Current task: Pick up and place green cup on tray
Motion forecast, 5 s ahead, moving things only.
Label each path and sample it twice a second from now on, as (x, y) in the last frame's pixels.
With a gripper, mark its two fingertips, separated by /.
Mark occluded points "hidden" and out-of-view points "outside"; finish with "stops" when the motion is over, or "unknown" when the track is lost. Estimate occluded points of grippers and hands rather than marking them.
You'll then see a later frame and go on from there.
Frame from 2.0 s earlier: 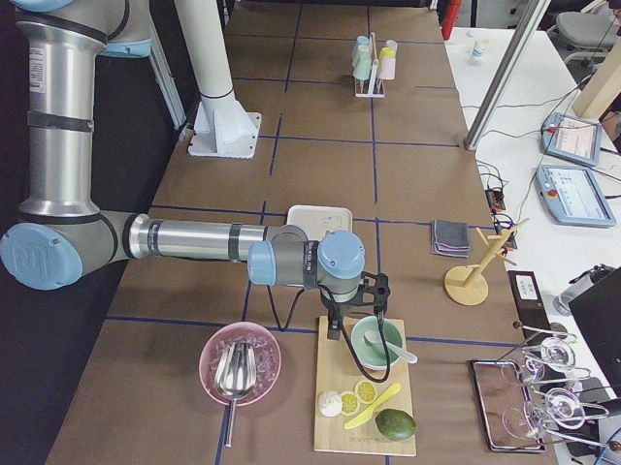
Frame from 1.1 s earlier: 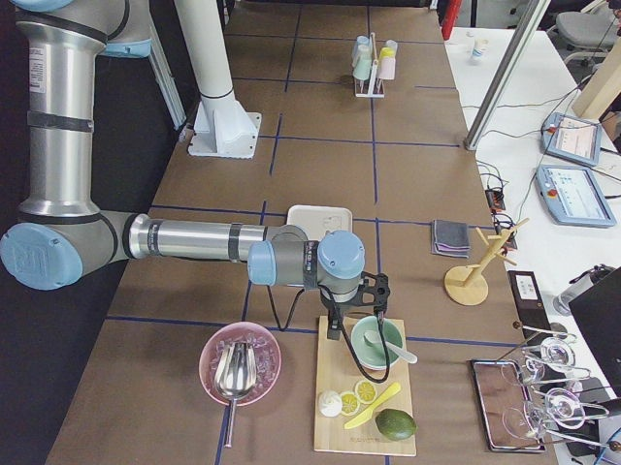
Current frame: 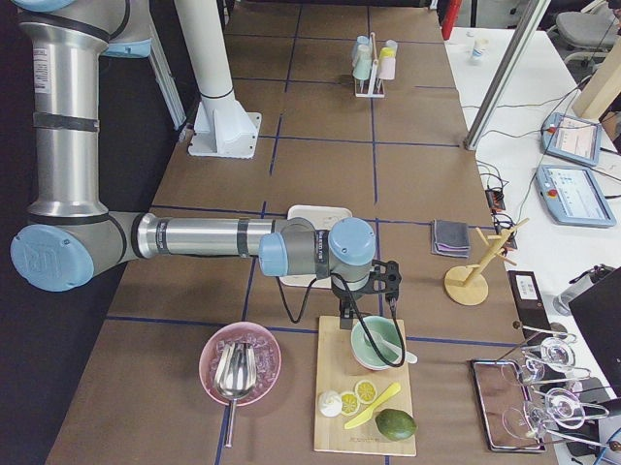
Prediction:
robot's right gripper: (348, 287)/(346, 321) (350, 279)/(349, 312) (348, 261)/(345, 291) (334, 260)/(332, 288) (323, 264)/(320, 291) (317, 267)/(315, 294) (314, 267)/(311, 293) (312, 271)/(308, 298) (313, 272)/(309, 298) (313, 274)/(310, 297) (312, 279)/(310, 297)

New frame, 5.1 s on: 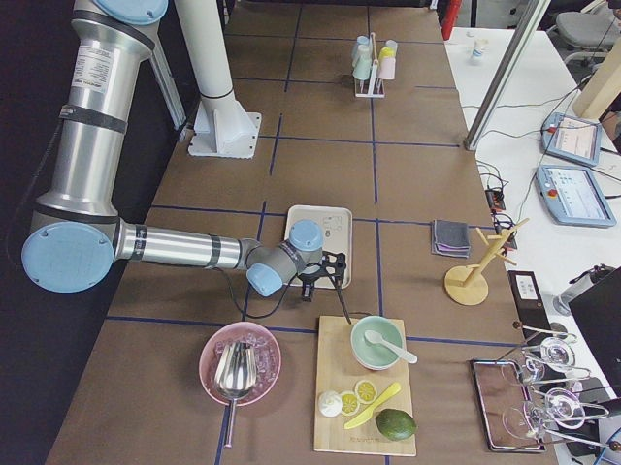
cream rectangular tray: (317, 246) (318, 244) (319, 241) (320, 239) (333, 205) (347, 169) (348, 154) (343, 144) (334, 137) (327, 133) (326, 135)
robot's right gripper: (312, 279)/(310, 297) (311, 282)/(310, 294) (311, 286)/(311, 288) (313, 274)/(313, 276) (318, 252)/(318, 253) (339, 212)/(339, 214) (342, 185)/(341, 186) (332, 163)/(332, 165) (323, 154)/(322, 155) stops

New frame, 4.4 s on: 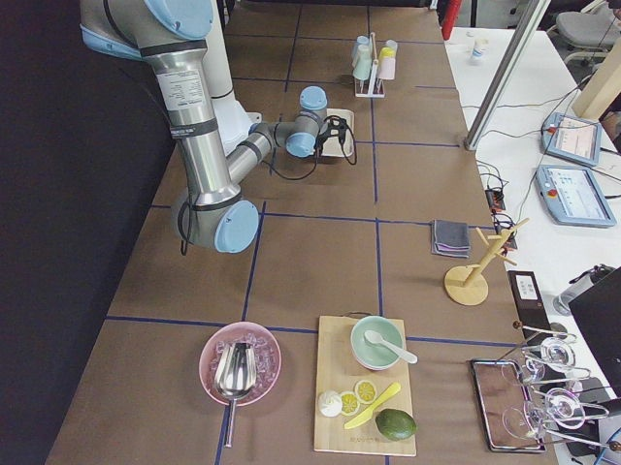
robot's left gripper: outside outside outside outside outside outside/(359, 3) outside/(358, 12) (372, 1)/(354, 13) (365, 20)/(349, 21) (360, 45)/(346, 40) (362, 59)/(348, 51)
robot's right gripper: (320, 154)/(320, 156) (320, 155)/(320, 156) (328, 142)/(326, 158) (348, 135)/(344, 155) (365, 143)/(363, 164) (375, 160)/(375, 181) (376, 182)/(377, 205) (375, 201)/(377, 226) (373, 207)/(375, 232) stops

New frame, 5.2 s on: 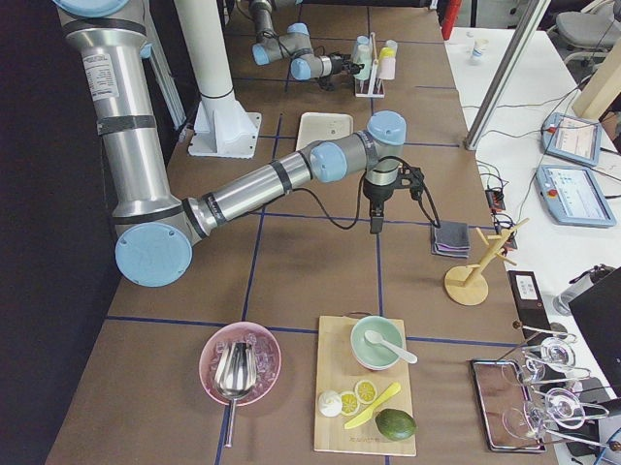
robot's left gripper: (363, 64)/(350, 55) (365, 70)/(353, 61) (369, 68)/(356, 58) (371, 70)/(358, 60) (372, 68)/(360, 59) (373, 65)/(363, 59) (374, 62)/(364, 56) (373, 56)/(364, 51) stops

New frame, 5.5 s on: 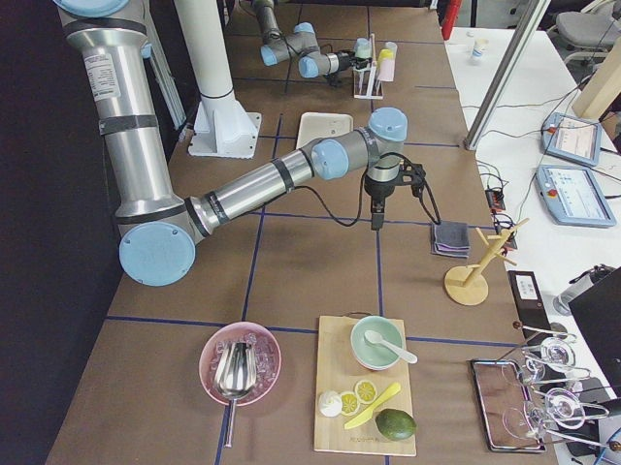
pale green cup: (362, 56) (362, 54) (364, 39) (364, 26) (351, 32) (340, 44) (333, 61) (330, 83) (329, 99) (329, 107) (330, 116)
robot's left gripper: (370, 58)/(361, 52) (370, 53)/(361, 48) (371, 46)/(362, 41) (375, 20)/(365, 19) (363, 15)/(352, 22) (348, 39)/(336, 49) (340, 66)/(328, 77) (339, 92)/(327, 101) (335, 108)/(324, 115) (336, 116)/(325, 122) (337, 122)/(326, 128)

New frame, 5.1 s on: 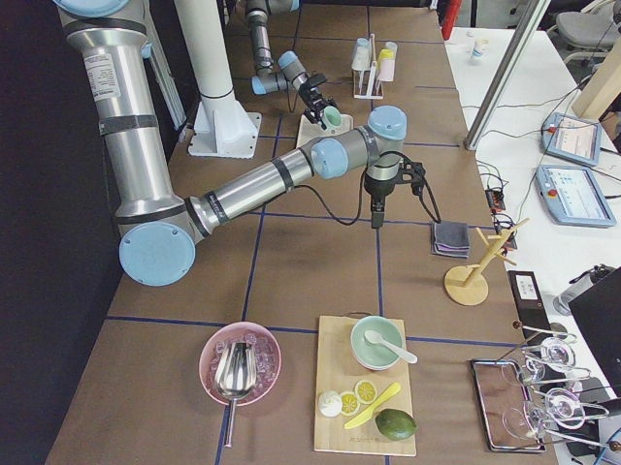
pale green cup: (330, 117) (330, 120) (330, 122) (330, 125) stops
robot's left gripper: (337, 122)/(326, 129) (337, 125)/(326, 132) (338, 124)/(325, 132) (338, 123)/(324, 132) (339, 121)/(323, 131) (342, 115)/(326, 124) (352, 96)/(336, 106) (373, 67)/(358, 75) (392, 26)/(381, 32) outside/(381, 3) outside
robot's right gripper: (375, 202)/(375, 227) (375, 202)/(375, 227) (375, 202)/(375, 227) (375, 202)/(375, 228) (375, 203)/(375, 228) (375, 203)/(375, 228) (375, 202)/(375, 227) (376, 200)/(376, 225) (378, 196)/(380, 221) (379, 197)/(380, 222) (383, 209)/(385, 235)

